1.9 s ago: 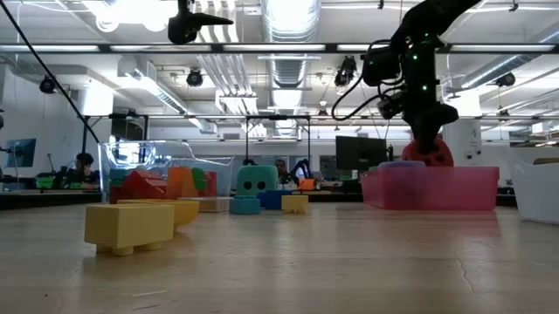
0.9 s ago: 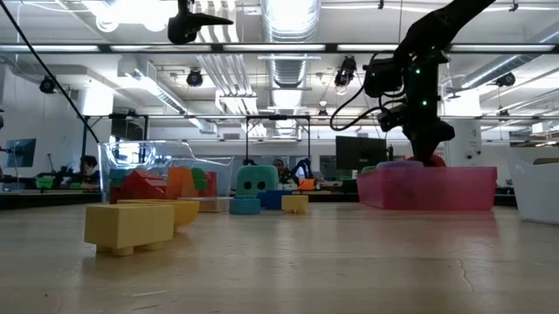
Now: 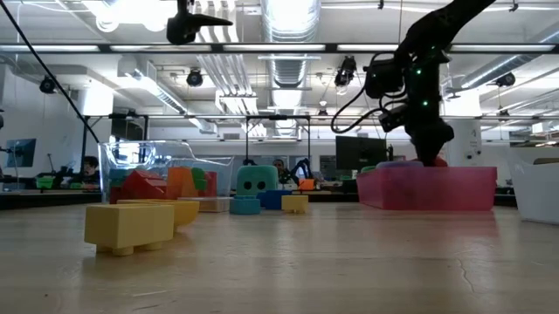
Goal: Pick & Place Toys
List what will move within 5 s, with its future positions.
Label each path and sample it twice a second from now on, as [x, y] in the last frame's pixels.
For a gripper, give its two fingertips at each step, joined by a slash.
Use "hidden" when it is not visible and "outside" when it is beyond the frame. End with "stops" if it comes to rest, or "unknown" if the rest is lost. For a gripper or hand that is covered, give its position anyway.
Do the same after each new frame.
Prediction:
robot's left gripper: [232, 24]/outside [230, 27]/outside [229, 28]/outside [229, 28]/outside [229, 28]/outside [226, 32]/outside [217, 43]/outside [185, 53]/outside [172, 93]/[144, 40] [182, 119]/[127, 89] [188, 170]/[118, 168]
robot's right gripper: [426, 169]/[422, 162] [417, 152]/[413, 142] [428, 141]/[427, 142] [437, 168]/[437, 168] [432, 171]/[432, 171] [434, 167]/[434, 167] [419, 119]/[419, 119] [387, 83]/[387, 83] [381, 75]/[387, 92] [399, 17]/[402, 53] outside/[401, 21]

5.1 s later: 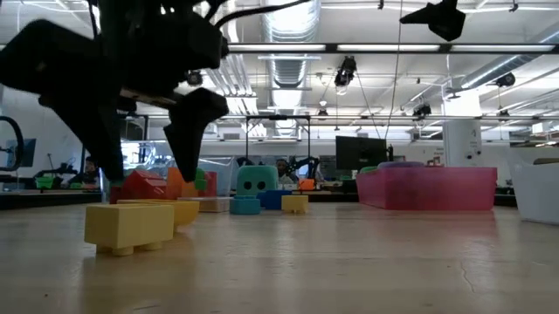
yellow curved block: [158, 215] [158, 215] [158, 215] [163, 215] [179, 131] [210, 103] [208, 109] [186, 136] [169, 156] [160, 166] [155, 170]
robot's left gripper: [190, 179]/[119, 180] [197, 191]/[113, 194] [185, 213]/[108, 222] [167, 215]/[138, 218] [183, 141]/[163, 138] [223, 90]/[226, 83] [189, 121]/[198, 117] [166, 135]/[175, 133] [155, 160]/[164, 161] [150, 169]/[159, 170] [148, 169]/[158, 170]
robot's right gripper: outside/[399, 19] outside/[400, 20] outside/[400, 20] outside/[400, 20] outside/[400, 20] outside/[396, 14] outside/[392, 19] outside/[390, 24] outside/[387, 26] outside/[382, 27] outside/[381, 28]

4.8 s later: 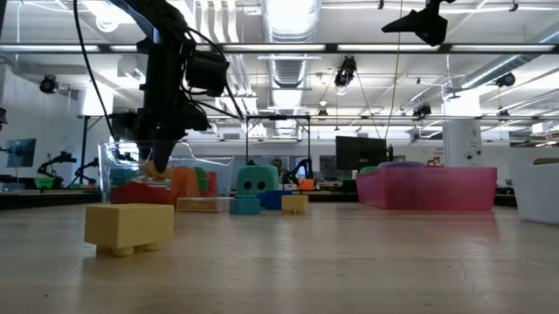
small yellow block: [294, 204] [294, 204] [294, 204] [294, 204] [294, 204] [294, 204] [294, 204] [294, 204] [293, 194] [290, 123] [285, 55]
robot's left gripper: [150, 169]/[158, 170] [144, 169]/[154, 169] [135, 167]/[153, 167] [148, 135]/[170, 127] [178, 77]/[191, 49] [188, 57]/[192, 19] [191, 57]/[195, 13] [190, 57]/[194, 12] [190, 57]/[194, 12] [191, 54]/[201, 5] [245, 53]/[260, 7]
robot's right gripper: outside/[381, 28] outside/[381, 28] outside/[381, 28] [357, 13]/[365, 49] [312, 71]/[325, 97] [293, 142]/[310, 153] [295, 189]/[305, 185] [292, 207]/[299, 201] [294, 202]/[296, 199] [285, 120]/[289, 121] [281, 42]/[285, 46]

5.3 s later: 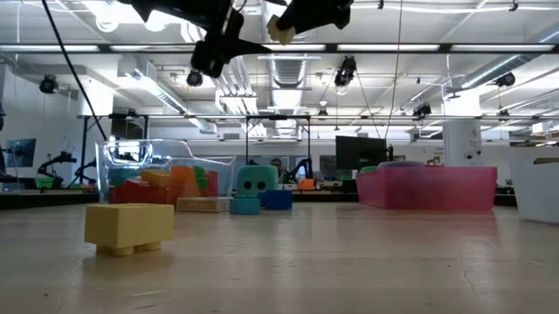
small yellow block: [281, 30] [282, 28] [282, 29] [259, 50] [219, 85] [180, 119] [157, 148] [151, 164] [150, 170] [150, 174] hidden
robot's left gripper: [271, 50]/[287, 4] [279, 55]/[297, 11] [283, 49]/[293, 21] [286, 44]/[290, 31] [252, 56]/[257, 45] [178, 126]/[186, 122] [154, 153]/[163, 153] [148, 172]/[156, 174] [148, 177]/[157, 179] [141, 177]/[163, 180] [139, 171]/[172, 173]
robot's right gripper: [280, 30]/[283, 35] [281, 28]/[284, 31] [281, 26]/[285, 29] [279, 22]/[286, 30] [296, 5]/[309, 19] outside/[338, 9] [319, 7]/[334, 20] [323, 5]/[337, 18] [326, 7]/[339, 20] stops

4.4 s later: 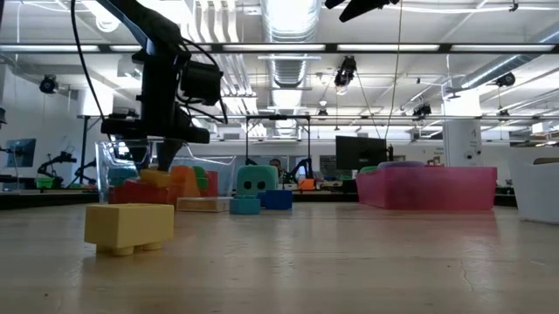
teal rounded block: [245, 206] [245, 206] [245, 206] [245, 206] [245, 206] [245, 206] [244, 206] [244, 206] [250, 192] [258, 116] [212, 132]
robot's left gripper: [145, 177]/[160, 179] [138, 174]/[171, 177] [156, 147]/[185, 140] [205, 134]/[213, 122] [242, 172]/[260, 165] [237, 194]/[253, 192] [236, 210]/[253, 212] [239, 212]/[246, 211] [247, 197]/[255, 195] [257, 124]/[265, 119] [196, 127]/[205, 125]
robot's right gripper: [327, 9]/[340, 20] [327, 9]/[341, 21] outside/[346, 14] outside outside outside stops

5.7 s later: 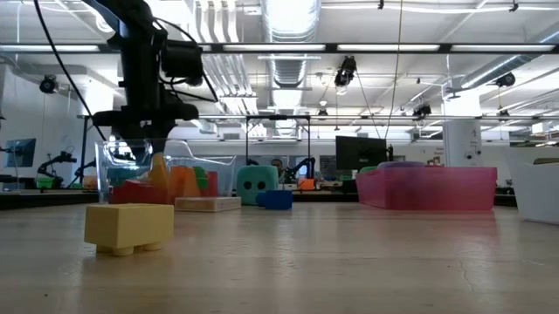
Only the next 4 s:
yellow curved block: [159, 174] [158, 174] [158, 174] [162, 174] [168, 174] [173, 174] stops
teal rounded block: [148, 155] [147, 164] [147, 166] [147, 166] [147, 167] [155, 175] stops
robot's left gripper: [143, 163]/[155, 163] [145, 173]/[157, 173] [145, 173]/[157, 174] [138, 174]/[165, 174] [143, 172]/[169, 170] [142, 163]/[172, 160] [150, 160]/[177, 153] [160, 125]/[176, 106] [169, 60]/[153, 6]

